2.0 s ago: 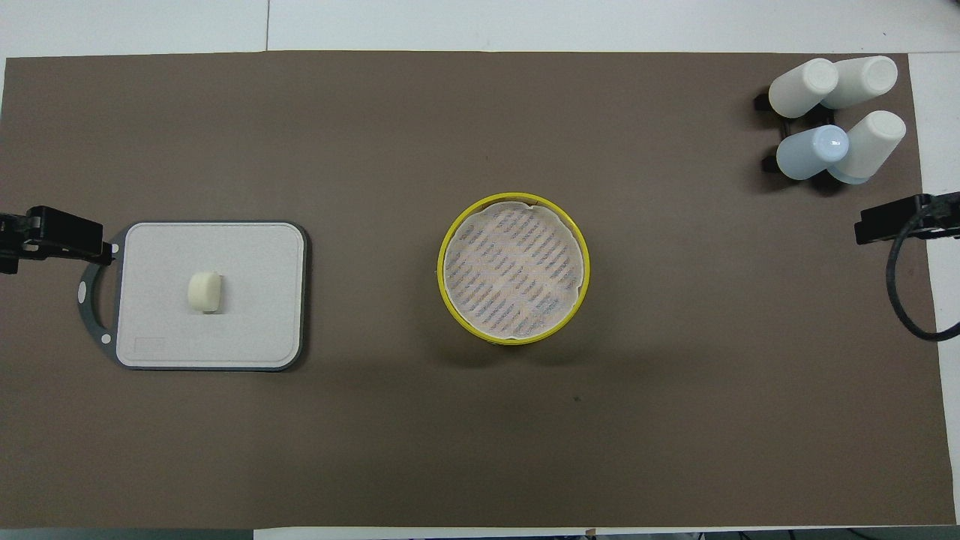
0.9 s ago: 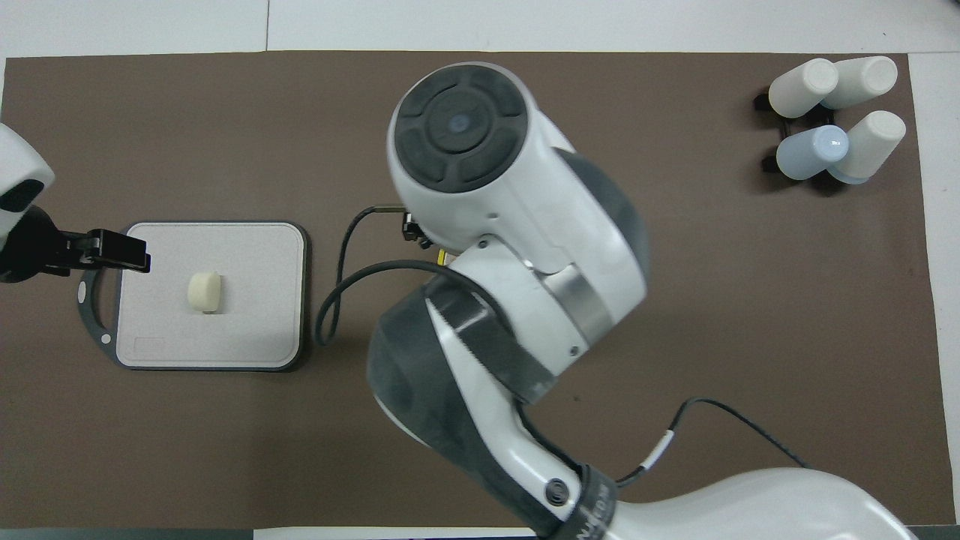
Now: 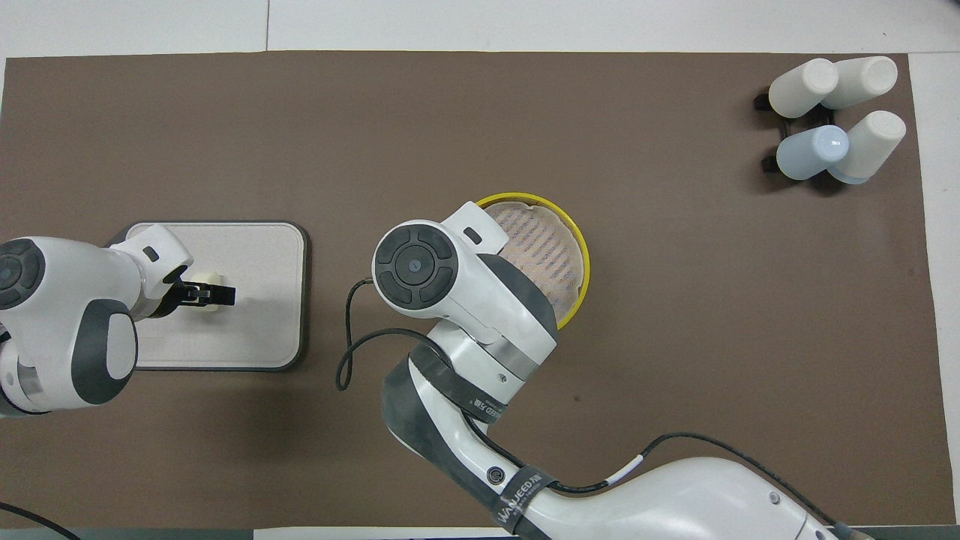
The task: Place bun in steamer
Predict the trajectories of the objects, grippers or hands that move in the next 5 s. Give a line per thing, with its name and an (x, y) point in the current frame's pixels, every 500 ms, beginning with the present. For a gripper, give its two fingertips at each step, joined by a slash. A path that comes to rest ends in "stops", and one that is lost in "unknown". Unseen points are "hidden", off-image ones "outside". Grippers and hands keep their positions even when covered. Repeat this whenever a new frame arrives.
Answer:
small white bun: (206, 291) (208, 289) (200, 277) (193, 247) (371, 265) hidden hidden hidden (492, 270) hidden hidden
yellow-rimmed steamer lid with white cloth: (513, 268) (515, 269) (538, 276) hidden (845, 191) (877, 231) (864, 236) (820, 239) (692, 242) (526, 257) (523, 258)
robot's left gripper: (225, 295)/(172, 293) (218, 292)/(192, 291) (204, 285)/(189, 285) (210, 232)/(191, 236) (440, 259)/(423, 266) (498, 266)/(484, 271) (504, 265)/(476, 276) (431, 228)/(374, 255) (226, 227)/(152, 244) (150, 257)/(67, 267) (145, 261)/(65, 274)
robot's right gripper: (479, 279)/(421, 280) (464, 291)/(440, 292) (472, 278)/(466, 278) (647, 205)/(640, 206) (825, 231)/(818, 233) (812, 262)/(806, 264) (807, 265)/(800, 267) (764, 265)/(758, 266) (518, 263)/(512, 263) (458, 251)/(452, 251) (452, 256)/(446, 256)

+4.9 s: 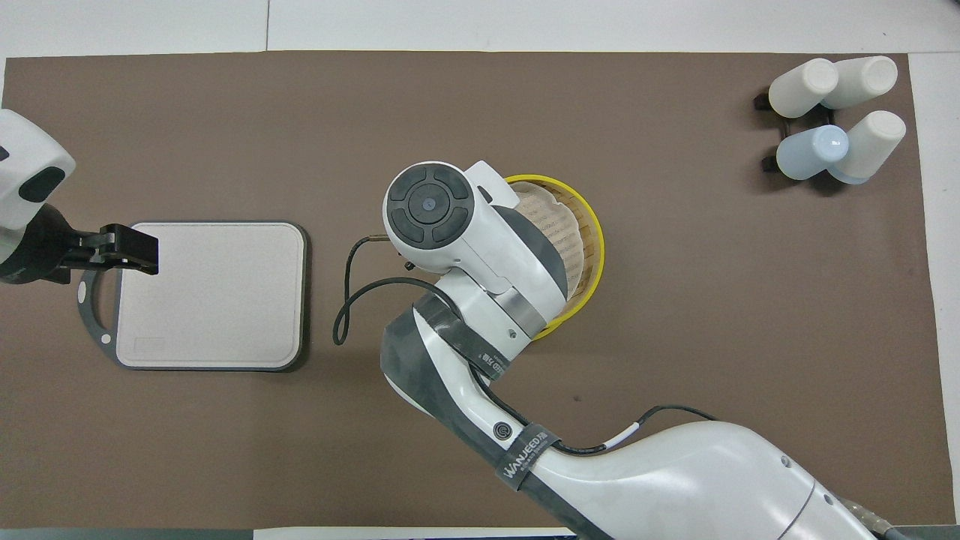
robot's left gripper: (150, 262)/(70, 274) (130, 253)/(48, 267) (134, 254)/(53, 265) (135, 253)/(53, 263) (140, 252)/(60, 262) (139, 250)/(58, 259) (137, 249)/(56, 257) stops
robot's right gripper: (452, 256)/(447, 255) (449, 256)/(443, 256) (448, 255)/(442, 255) (443, 259)/(437, 258) (445, 256)/(440, 256) (446, 259)/(440, 258) (444, 260)/(435, 258) (456, 259)/(425, 253) (492, 226)/(438, 211) (689, 227)/(611, 218) (894, 265)/(801, 268)

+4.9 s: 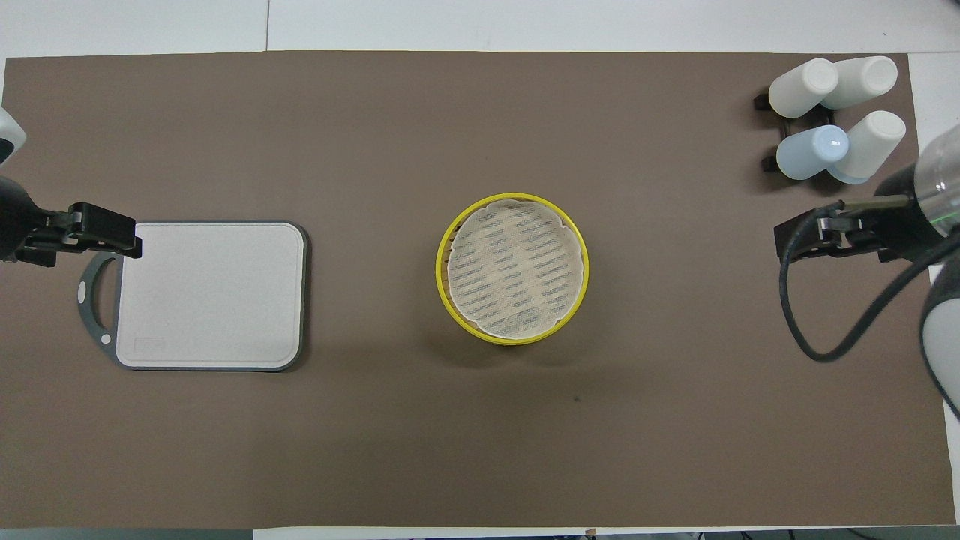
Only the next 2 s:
robot's right gripper: (878, 252)/(786, 254) (906, 249)/(816, 257) (939, 234)/(850, 242) (928, 229)/(839, 238) (929, 228)/(839, 237)

